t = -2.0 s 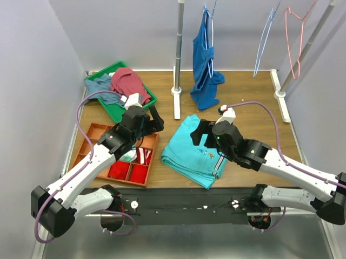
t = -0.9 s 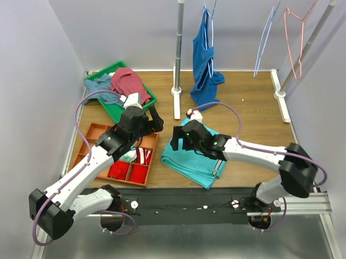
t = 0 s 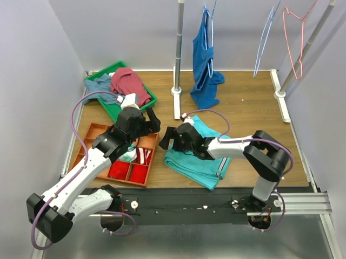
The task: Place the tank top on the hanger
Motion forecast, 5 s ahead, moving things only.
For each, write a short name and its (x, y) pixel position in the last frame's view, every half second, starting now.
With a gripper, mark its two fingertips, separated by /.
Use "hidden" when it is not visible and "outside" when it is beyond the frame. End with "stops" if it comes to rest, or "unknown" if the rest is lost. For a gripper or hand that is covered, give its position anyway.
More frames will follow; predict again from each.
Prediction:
maroon tank top: (130, 86) (130, 86) (130, 86) (132, 88) (133, 89) (130, 86) (124, 81) (129, 89) (129, 93) stops
folded turquoise shorts: (198, 153) (241, 161) (256, 163) (259, 163) stops
grey-blue garment: (104, 91) (104, 91) (104, 91) (106, 92) (106, 92) (108, 91) (111, 90) (114, 99) (114, 102) stops
robot's left gripper: (142, 125)/(159, 121) (142, 122)/(160, 119) (140, 120)/(157, 116) (120, 97)/(134, 88) (122, 86)/(134, 82) (130, 83)/(130, 83) (114, 53)/(114, 53) (111, 49)/(113, 49) (115, 64)/(120, 63) (121, 97)/(129, 94) (134, 105)/(141, 102)
robot's right gripper: (161, 144)/(175, 145) (203, 136)/(217, 145) (231, 129)/(242, 141) (226, 119)/(239, 128) (224, 123)/(237, 130) (224, 123)/(237, 130) (224, 117)/(237, 124) (223, 117)/(236, 124) (222, 117)/(235, 125) (221, 121)/(234, 128) (221, 125)/(233, 132)

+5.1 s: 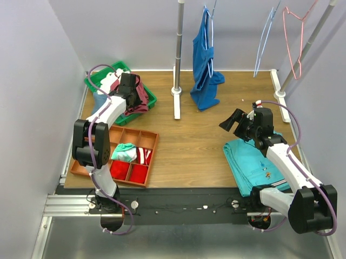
maroon tank top: (131, 94) (129, 86) (117, 62) (146, 74) (172, 122) (180, 158) (180, 159) (180, 159) (179, 157) (179, 156) (180, 126)
grey-blue garment: (111, 103) (122, 104) (117, 101) stops
robot's left gripper: (136, 103)/(138, 103) (119, 70)/(119, 70) (101, 23)/(101, 23) (142, 48)/(142, 48) (173, 91)/(173, 91) (169, 135)/(175, 136) (176, 148)/(185, 151) (177, 142)/(177, 142) (171, 132)/(171, 132) (167, 127)/(167, 127) (165, 75)/(165, 75)
robot's right gripper: (221, 125)/(233, 132) (221, 125)/(233, 132) (221, 119)/(234, 125) (223, 112)/(236, 119) (226, 113)/(239, 119) (205, 145)/(218, 148) (203, 153)/(217, 157) (192, 165)/(205, 165) (182, 168)/(193, 167) (188, 162)/(188, 162) (212, 99)/(212, 99)

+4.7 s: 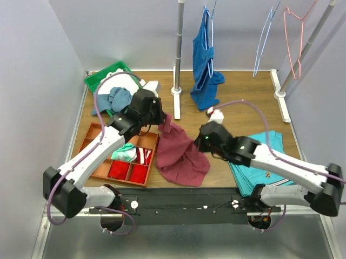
maroon tank top: (181, 153) (180, 108) (183, 100) (189, 125) (193, 145) stops
light blue wire hanger: (264, 38) (265, 39) (265, 39) (265, 39) (265, 39) (265, 39) (265, 39) (265, 39) (265, 36) (266, 31) (265, 38)
robot's left gripper: (165, 115)/(165, 115) (157, 53)/(157, 53) (161, 69)/(161, 69) (166, 144)/(168, 144) (163, 131)/(172, 131) (156, 123)/(166, 126) (152, 129)/(162, 132) (152, 129)/(163, 133) (153, 130)/(163, 133) stops
robot's right gripper: (196, 141)/(196, 141) (226, 77)/(226, 77) (235, 89)/(235, 89) (218, 155)/(226, 156) (202, 121)/(222, 124) (229, 70)/(253, 74) (255, 42)/(278, 48) (252, 46)/(269, 50) (259, 51)/(260, 51) (261, 41)/(261, 41) (264, 42)/(264, 42)

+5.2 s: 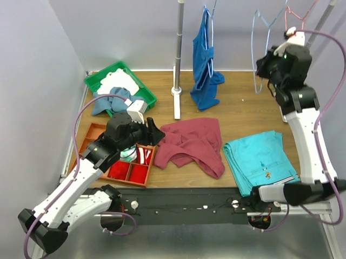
light blue wire hanger: (263, 45) (216, 112) (204, 129) (204, 131) (204, 134) (205, 140) (205, 149) (202, 150) (194, 142) (187, 139) (182, 139)
robot's left gripper: (156, 132)/(165, 134) (159, 155)/(167, 157) (162, 166)/(170, 168) (160, 161)/(167, 163) (163, 163)/(163, 163) (160, 151)/(160, 151) (166, 137)/(166, 137) (167, 132)/(167, 132) (170, 121)/(170, 121) (168, 123)/(168, 123) (163, 124)/(170, 125)
robot's right gripper: (259, 61)/(259, 61) (223, 128)/(223, 128) (213, 140)/(213, 140) (213, 143)/(213, 143) (214, 146)/(214, 146) (218, 152)/(218, 152) (218, 161)/(218, 161) (214, 164)/(214, 164) (206, 156)/(206, 156) (195, 151)/(195, 151) (190, 151)/(190, 151)

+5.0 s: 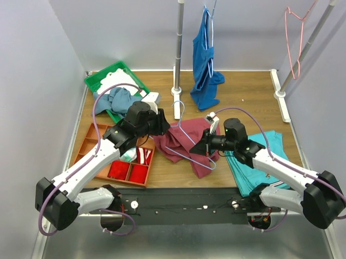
light blue wire hanger: (182, 139) (180, 139) (180, 139) (180, 136) (179, 131) (179, 130) (176, 128) (175, 130) (174, 131) stops
robot's left gripper: (163, 124)/(170, 125) (173, 119)/(181, 122) (181, 122)/(181, 122) (176, 117)/(176, 117) (175, 111)/(175, 111) (177, 108)/(177, 108) (171, 109)/(171, 109) (170, 111)/(170, 111) (169, 112)/(169, 112) stops
robot's right gripper: (190, 151)/(190, 151) (189, 152)/(189, 152) (189, 151)/(189, 151) (204, 131)/(215, 130) (207, 145)/(218, 143) (207, 146)/(217, 144) (192, 159)/(201, 156) (182, 169)/(192, 164) (184, 166)/(191, 164) (190, 162)/(194, 161) (185, 165)/(190, 164)

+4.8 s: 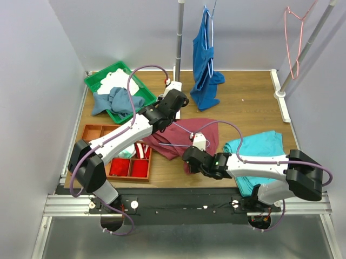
maroon tank top: (183, 140) (183, 140) (183, 140) (183, 140) (183, 139) (185, 138) (186, 126) (187, 117) (196, 119) (196, 141) (195, 149)
light blue wire hanger: (173, 132) (172, 133) (171, 133) (168, 136) (167, 135) (175, 123) (180, 99) (182, 83) (194, 78) (197, 107) (197, 116)
robot's left gripper: (167, 112)/(167, 112) (166, 114)/(166, 114) (165, 112)/(165, 112) (160, 116)/(160, 116) (158, 115)/(158, 115) (167, 102)/(167, 102) (173, 80)/(173, 80) (180, 57)/(180, 57) (195, 50)/(195, 50) (206, 92)/(206, 92) (201, 90)/(201, 90)
robot's right gripper: (189, 164)/(193, 163) (187, 166)/(190, 166) (201, 157)/(201, 157) (211, 150)/(211, 150) (210, 139)/(210, 139) (201, 124)/(201, 124) (204, 94)/(204, 94) (216, 80)/(225, 79) (237, 74)/(253, 70) (221, 110)/(236, 102) (211, 129)/(223, 121)

